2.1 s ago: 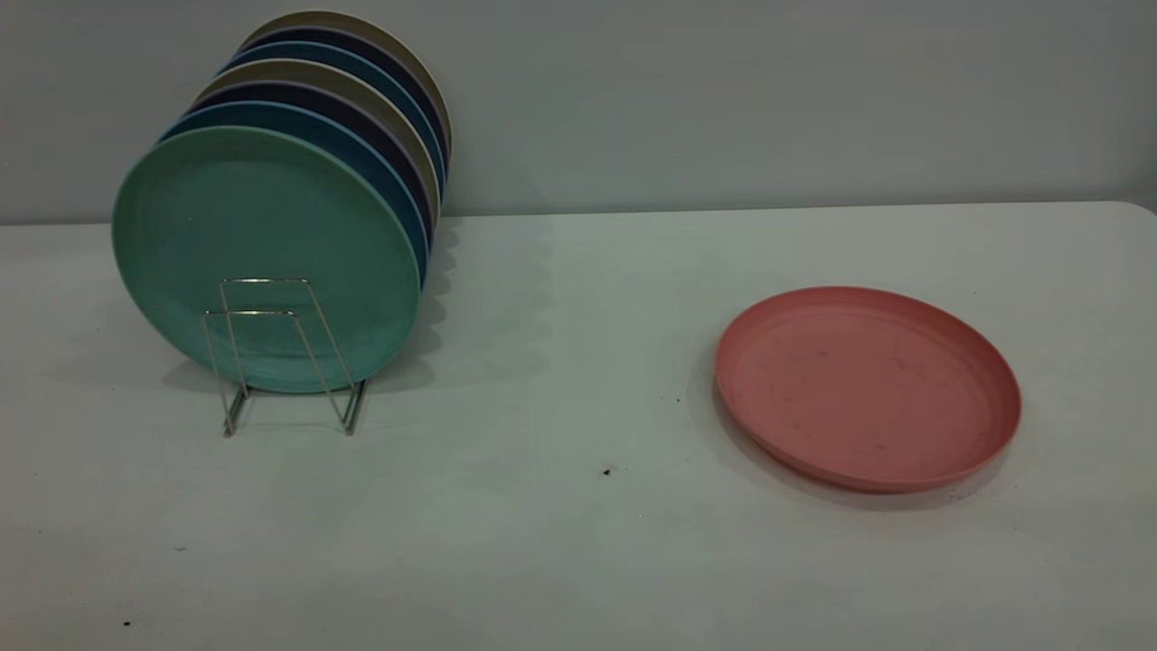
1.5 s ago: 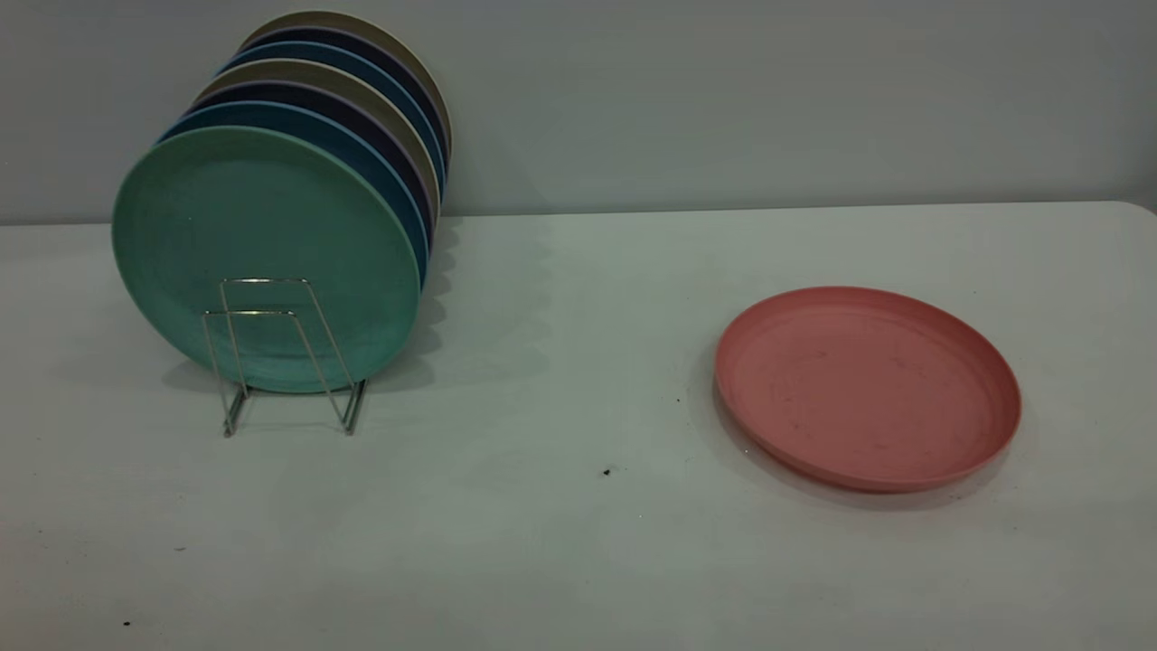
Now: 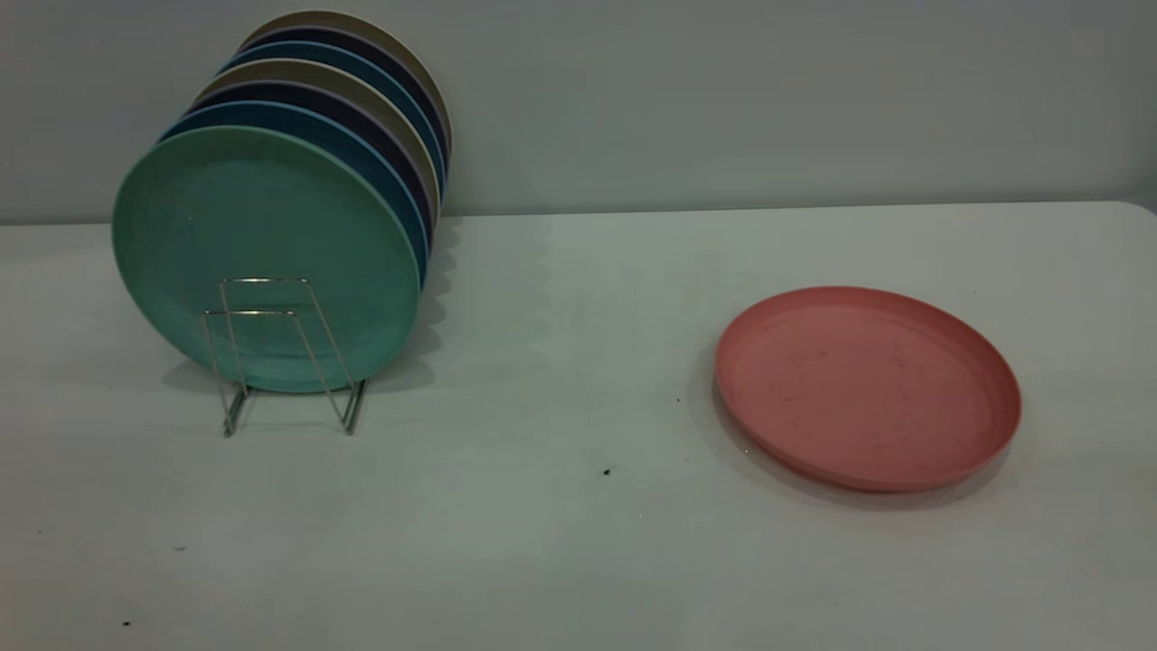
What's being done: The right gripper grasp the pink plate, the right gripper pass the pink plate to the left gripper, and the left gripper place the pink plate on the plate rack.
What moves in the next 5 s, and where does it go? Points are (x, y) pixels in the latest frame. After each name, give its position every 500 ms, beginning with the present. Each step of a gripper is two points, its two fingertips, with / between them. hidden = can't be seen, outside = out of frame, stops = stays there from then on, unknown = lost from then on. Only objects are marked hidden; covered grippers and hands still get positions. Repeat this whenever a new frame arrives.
pink plate: (868, 387) (868, 387) (868, 387) (867, 387) (865, 387) (840, 375) (751, 343) (656, 309) (615, 280) (574, 251) (466, 214)
robot's left gripper: outside outside (160, 159)/(220, 136) (413, 212)/(470, 201) (465, 253)/(523, 246) (465, 253)/(523, 246) (472, 231)/(533, 218) (471, 214)/(533, 200) (489, 192)/(530, 179) (502, 185)/(516, 181) (442, 117)/(453, 122)
robot's right gripper: outside outside (1022, 296)/(1093, 315) (1031, 343)/(1085, 371) (985, 406)/(1031, 436) (944, 407)/(966, 428) (866, 373)/(867, 375) (773, 308)/(774, 310) (705, 300)/(706, 301) (703, 273)/(709, 282) outside/(877, 48)

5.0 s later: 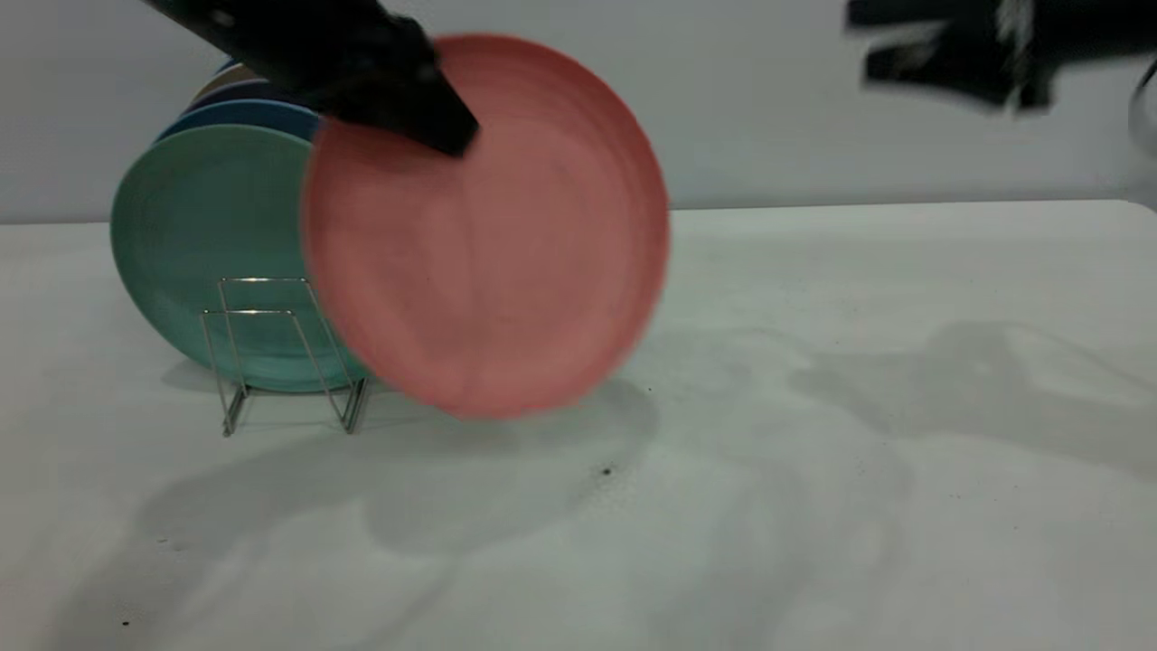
pink plate: (486, 224) (236, 103) (179, 90) (158, 131) (151, 145) (157, 140) (160, 149) (179, 182) (206, 222) (222, 266) (228, 270)
robot's left gripper: (455, 133)/(465, 136) outside outside (182, 43)/(178, 59) (164, 49)/(159, 65) (196, 52)/(189, 69) (205, 54)/(198, 71) (223, 92)/(216, 108) (248, 113)/(241, 131) (249, 91)/(237, 137) (261, 84)/(252, 129)
robot's right gripper: (850, 17)/(863, 69) outside outside outside outside outside outside stops

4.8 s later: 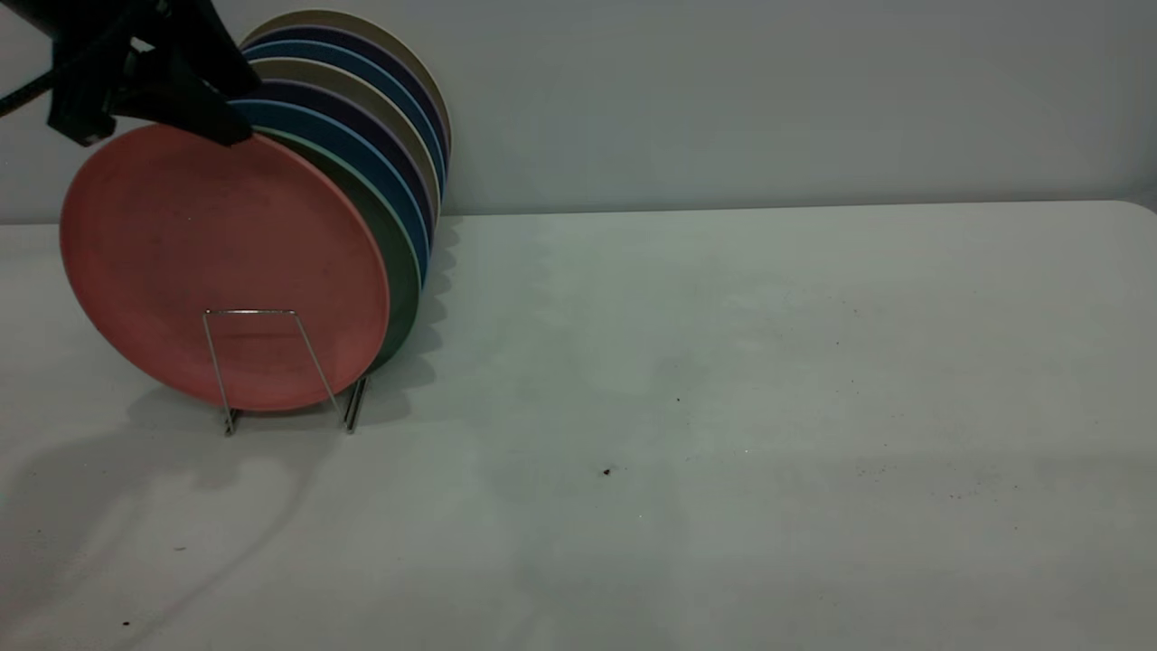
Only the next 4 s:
pink plate: (224, 266) (237, 278) (249, 289) stops
robot's left gripper: (253, 87)/(244, 133) (267, 100)/(256, 145) (225, 7)/(230, 42) outside outside outside outside outside outside

